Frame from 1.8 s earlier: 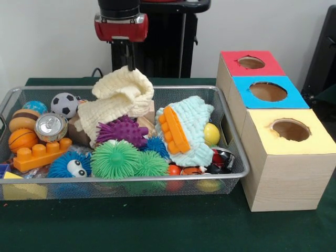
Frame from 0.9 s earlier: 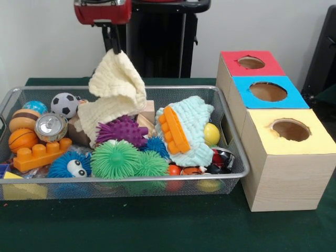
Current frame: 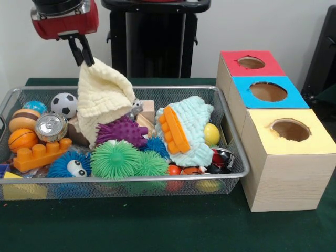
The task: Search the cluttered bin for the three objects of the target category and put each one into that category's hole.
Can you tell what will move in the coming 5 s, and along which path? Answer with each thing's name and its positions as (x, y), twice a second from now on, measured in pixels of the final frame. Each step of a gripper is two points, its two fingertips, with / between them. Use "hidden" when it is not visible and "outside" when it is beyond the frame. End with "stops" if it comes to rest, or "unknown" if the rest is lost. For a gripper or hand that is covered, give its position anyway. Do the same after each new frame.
cream cloth: (102, 98) (109, 104) (109, 106) (110, 108) (117, 111) (158, 118) (181, 113) (179, 116) (174, 114) (169, 113) (170, 112)
gripper: (85, 67)/(85, 67) (109, 72)/(109, 72) (109, 81)/(109, 81) (109, 84)/(109, 84) (140, 102)/(140, 102) (224, 109)/(224, 109) (233, 105)/(233, 105) (222, 107)/(222, 107) (192, 108)/(192, 108) (188, 112)/(188, 112) (194, 123)/(194, 123)

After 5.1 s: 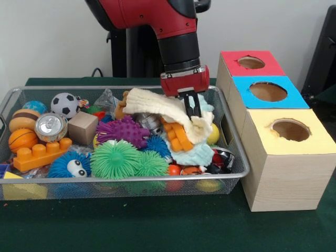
cream cloth: (171, 112) (172, 109) (175, 109) (182, 102) (183, 105) (184, 113) (184, 113) (184, 113) (184, 113) (181, 113) (179, 112)
gripper: (194, 123)/(194, 123) (193, 118)/(193, 118) (202, 102)/(202, 102) (208, 78)/(208, 78) (208, 77)/(202, 77) (204, 78)/(184, 77) (165, 76)/(145, 75) (132, 78)/(114, 77) (145, 89)/(127, 89) (145, 98)/(128, 99) (135, 96)/(119, 97)

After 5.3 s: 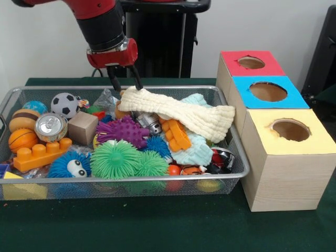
gripper: (135, 90)/(119, 92) (137, 87)/(122, 89) (130, 90)/(113, 92) (103, 93)/(85, 95) (83, 98)/(63, 99) (75, 100)/(55, 101) (73, 99)/(53, 100) (75, 96)/(56, 97) (75, 96)/(56, 97) (75, 101)/(56, 102) (78, 101)/(60, 102)

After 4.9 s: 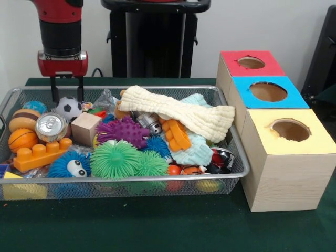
crumpled polka-dot paper: (75, 111) (76, 112) (77, 113) (78, 113) (79, 112) (80, 112) (87, 109) (87, 107) (94, 89) (105, 75) (113, 71)
small soccer ball: (69, 109) (74, 111) (77, 110) (80, 109) (83, 109) (85, 109) (92, 108) (92, 107) (92, 109) (78, 114) (75, 116)
gripper: (76, 102)/(58, 103) (85, 100)/(68, 101) (106, 105)/(89, 107) (109, 109)/(93, 111) (109, 108)/(93, 110) (109, 108)/(93, 110) (101, 109)/(101, 109) (101, 107)/(101, 107) (107, 80)/(107, 80) (118, 64)/(118, 64) (126, 63)/(126, 63)

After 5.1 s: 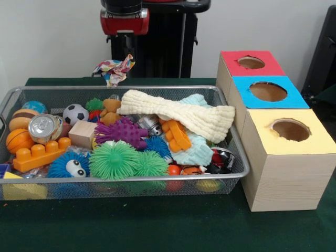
crumpled polka-dot paper: (114, 70) (129, 58) (159, 51) (185, 52) (202, 57) (214, 57) (240, 62) (270, 69) (278, 78) (276, 90) (285, 94)
gripper: (129, 61)/(129, 61) (143, 49)/(143, 49) (171, 37)/(171, 37) (203, 40)/(203, 40) (218, 45)/(218, 45) (227, 43)/(227, 43) (254, 48)/(254, 48) (284, 54)/(284, 54) (295, 63)/(295, 63) (294, 78)/(294, 78) (303, 85)/(303, 85)

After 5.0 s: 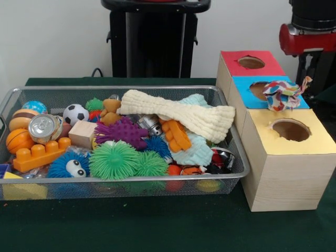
crumpled polka-dot paper: (285, 94) (300, 94) (315, 97) (325, 92) (330, 85) (316, 88) (307, 93) (306, 104) (301, 121) (297, 129) (291, 134)
gripper: (303, 85)/(303, 85) (318, 86)/(318, 86) (335, 87)/(335, 87) outside outside outside (329, 76)/(329, 76) (329, 86)/(329, 86) (323, 105)/(323, 105) (320, 116)/(320, 116) (312, 129)/(312, 129)

